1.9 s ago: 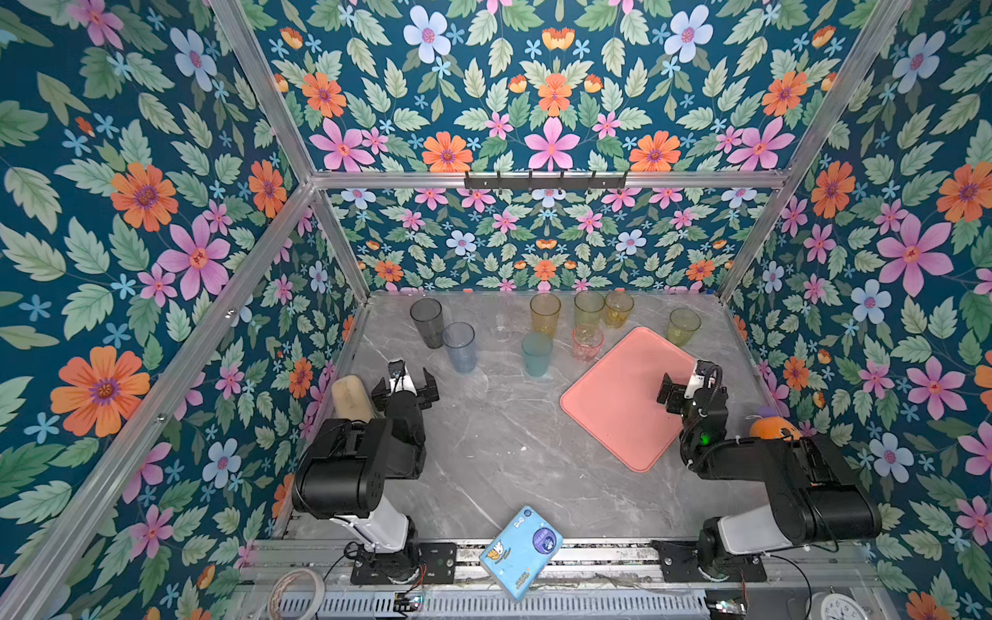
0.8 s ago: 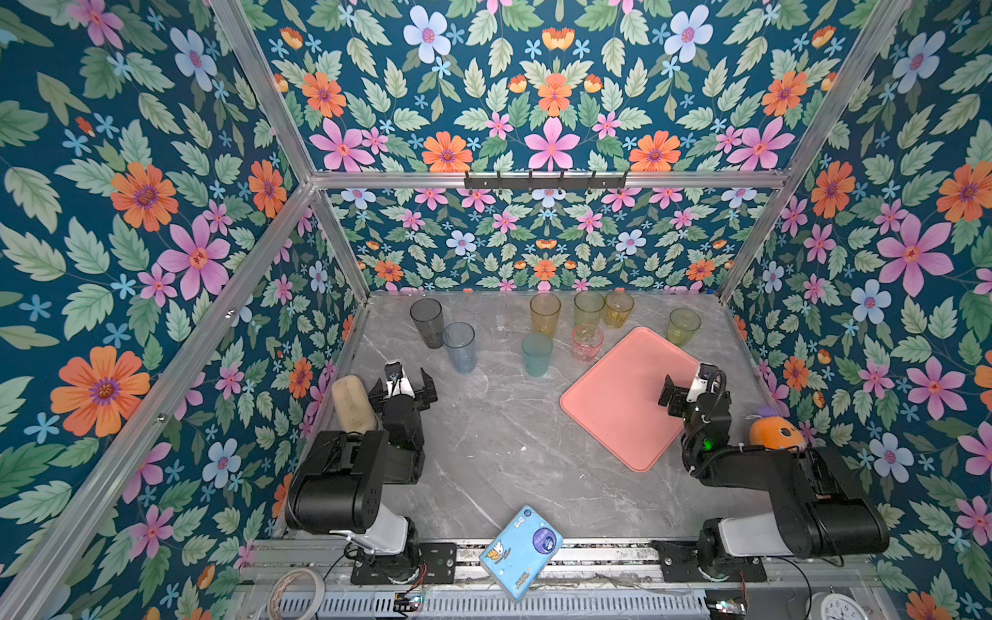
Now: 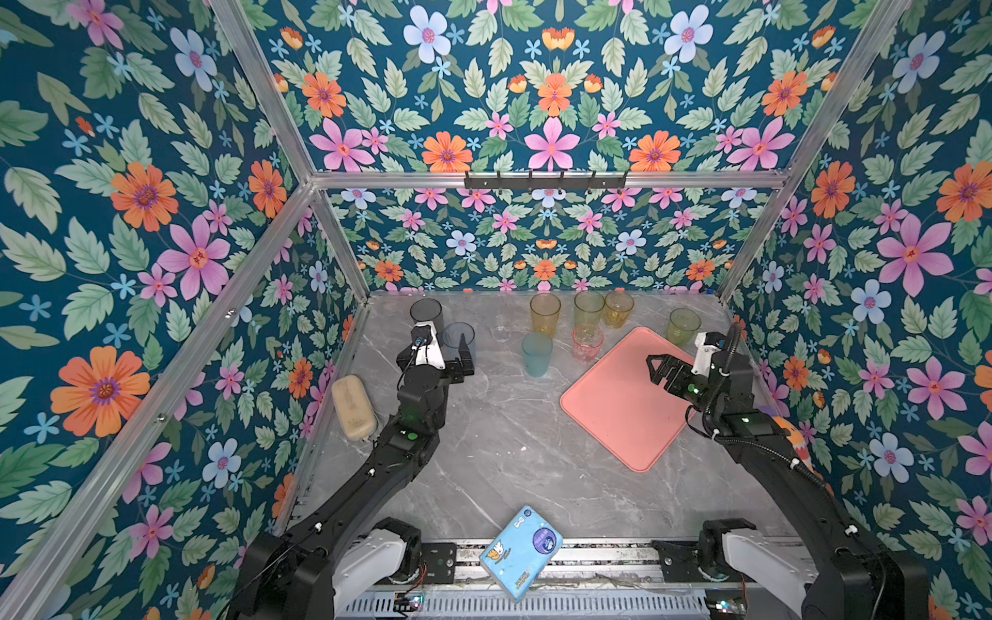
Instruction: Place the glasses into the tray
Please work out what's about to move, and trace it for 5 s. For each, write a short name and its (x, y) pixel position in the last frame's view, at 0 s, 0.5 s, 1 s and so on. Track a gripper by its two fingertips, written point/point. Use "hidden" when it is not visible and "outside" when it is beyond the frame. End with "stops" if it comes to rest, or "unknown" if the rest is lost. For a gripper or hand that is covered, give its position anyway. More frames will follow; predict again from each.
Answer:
pink tray: (639, 398) (639, 398) (639, 398) (639, 398) (627, 406) (608, 417) (591, 423) stops
left gripper: (406, 347)/(463, 335) (431, 352)/(478, 348) (438, 353)/(485, 349) (440, 356)/(486, 354) (440, 358)/(486, 356) (439, 361)/(482, 362) (441, 366)/(481, 370) (473, 371)/(495, 384) (523, 403)/(532, 422) (530, 426)/(533, 447) (532, 439)/(533, 459)
right gripper: (648, 358)/(653, 381) (606, 406)/(612, 426) (583, 422)/(590, 444) (577, 437)/(585, 456) (558, 445)/(565, 463) (524, 451)/(535, 463) (497, 447)/(511, 457) (520, 416)/(532, 436) (558, 386)/(567, 409) (564, 378)/(572, 400) (568, 374)/(576, 395)

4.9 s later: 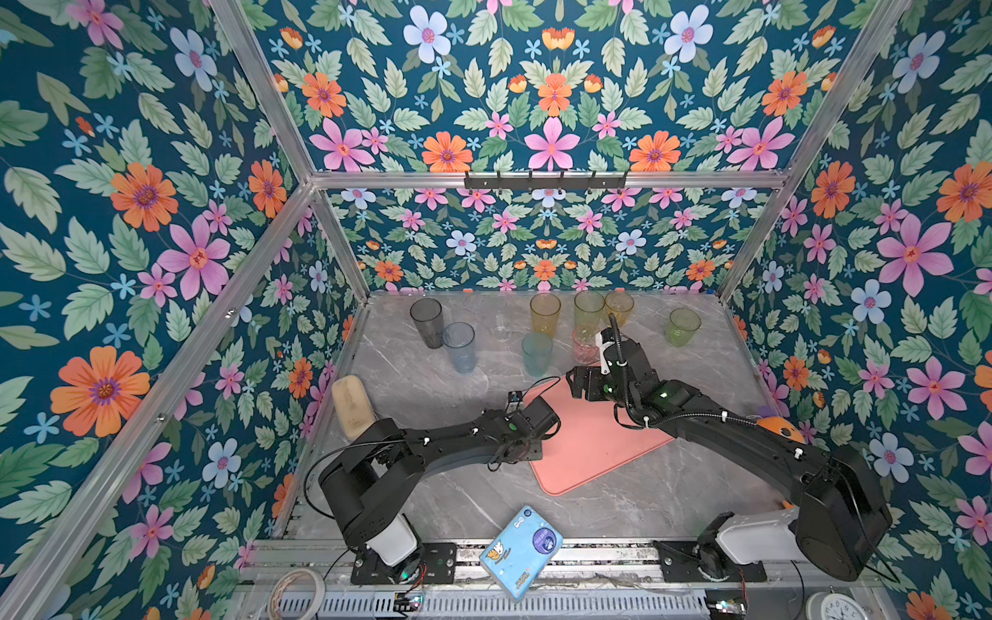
pink tray: (591, 423) (594, 427) (601, 443) (592, 445) (568, 441) (560, 443) stops
left gripper: (533, 437)/(533, 459) (530, 443)/(533, 458) (526, 449)/(533, 458) (513, 446)/(521, 454) (489, 444)/(497, 451) (479, 446)/(488, 454) (473, 446)/(486, 453) (462, 423)/(480, 429) (440, 378)/(459, 379) (417, 340)/(431, 331) (412, 323)/(425, 313)
right gripper: (567, 374)/(575, 395) (571, 374)/(578, 396) (573, 374)/(580, 397) (575, 374)/(581, 398) (574, 372)/(580, 396) (573, 373)/(580, 396) (573, 373)/(580, 396) (575, 374)/(582, 398) (578, 381)/(586, 404) stops

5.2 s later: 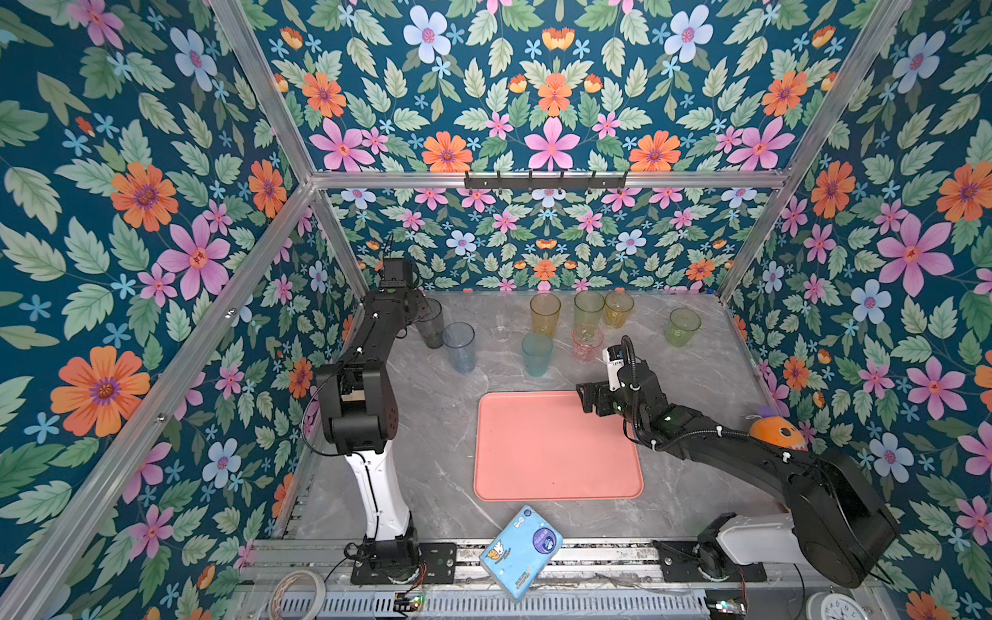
dark grey glass: (428, 322) (428, 322) (426, 321) (423, 316) (417, 317) (408, 333) (425, 357) (460, 374) (483, 388) (490, 397) (494, 395)
left gripper: (414, 321)/(426, 312) (414, 319)/(425, 313) (414, 318)/(422, 315) (410, 316)/(418, 313) (404, 317)/(413, 313) (394, 332)/(405, 329) (411, 357)/(422, 354) (446, 375)/(457, 372) (469, 388)/(480, 385) (477, 396)/(487, 392) (481, 392)/(492, 389)

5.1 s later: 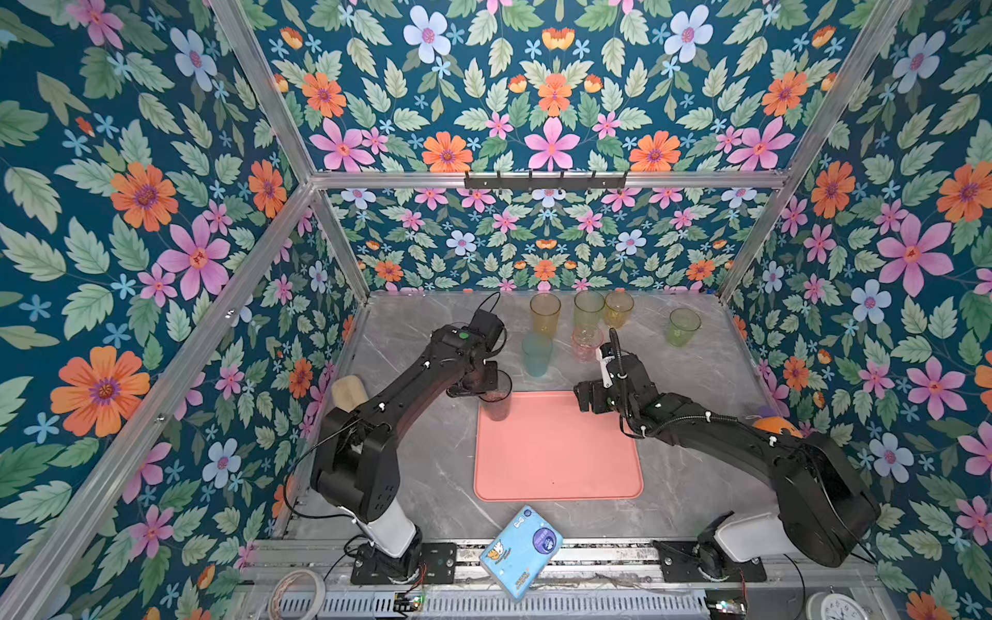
left gripper: (482, 391)/(493, 388) (483, 389)/(496, 386) (481, 384)/(498, 381) (470, 355)/(491, 350) (440, 342)/(460, 334) (435, 341)/(452, 334) (441, 343)/(456, 336) stops

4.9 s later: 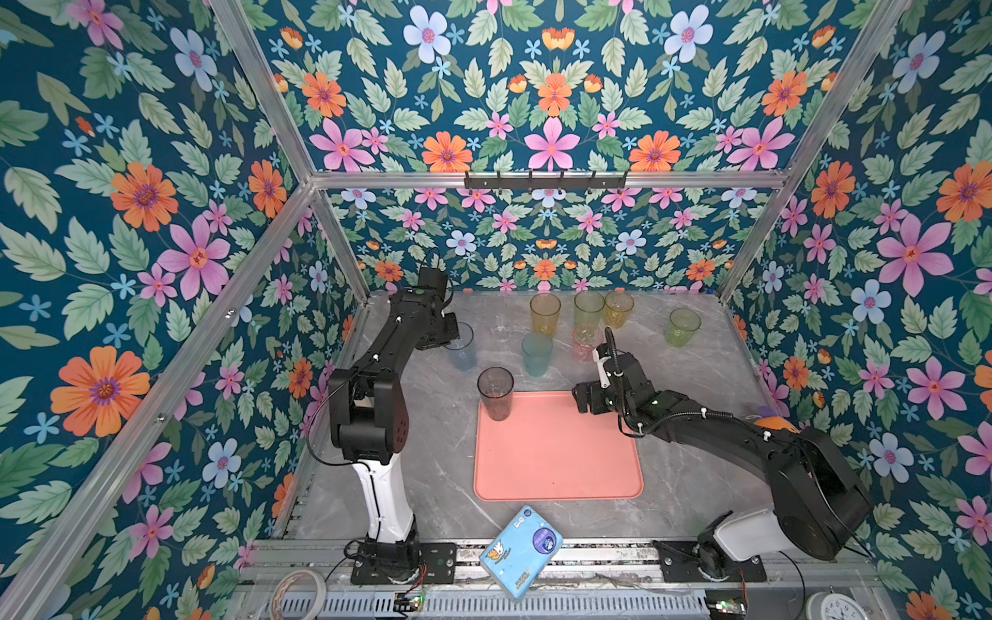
blue glass: (459, 346) (456, 346) (440, 347) (436, 366) (446, 397) (465, 424) (480, 432) (490, 429) stops
left gripper: (445, 341)/(456, 338) (442, 341)/(451, 338) (428, 344)/(439, 341) (423, 364)/(434, 361) (434, 394)/(445, 392) (451, 420)/(462, 418) (465, 429)/(476, 427) (474, 426)/(485, 425) (479, 426)/(490, 425) stops

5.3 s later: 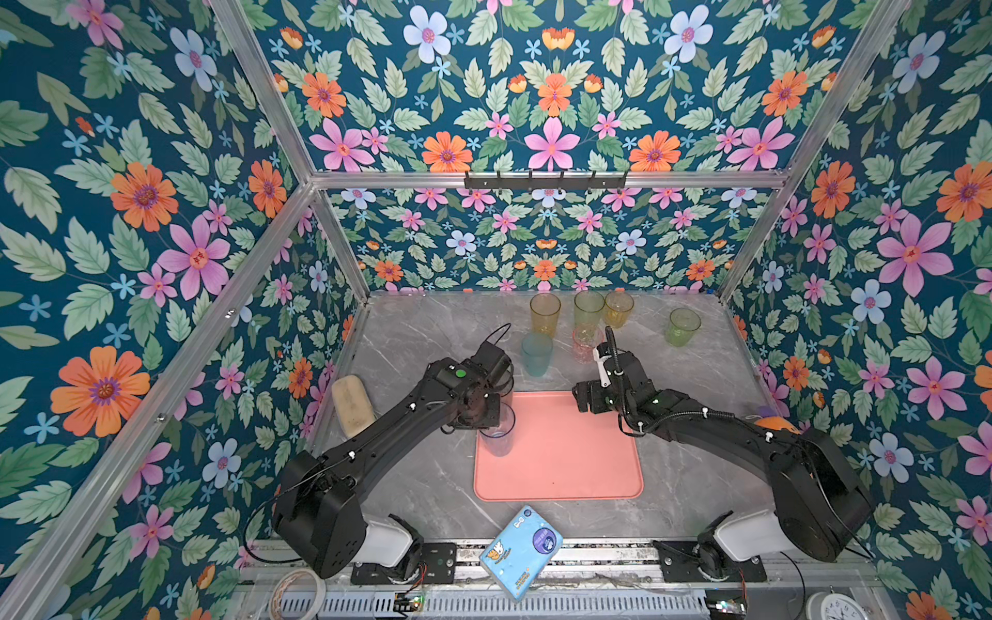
left gripper: (481, 426)/(496, 425) (474, 417)/(493, 415) (475, 392)/(497, 388) (471, 354)/(493, 349) (463, 320)/(483, 313) (470, 305)/(487, 298) (474, 304)/(491, 296) (479, 307)/(494, 299) (482, 310)/(495, 302) stops

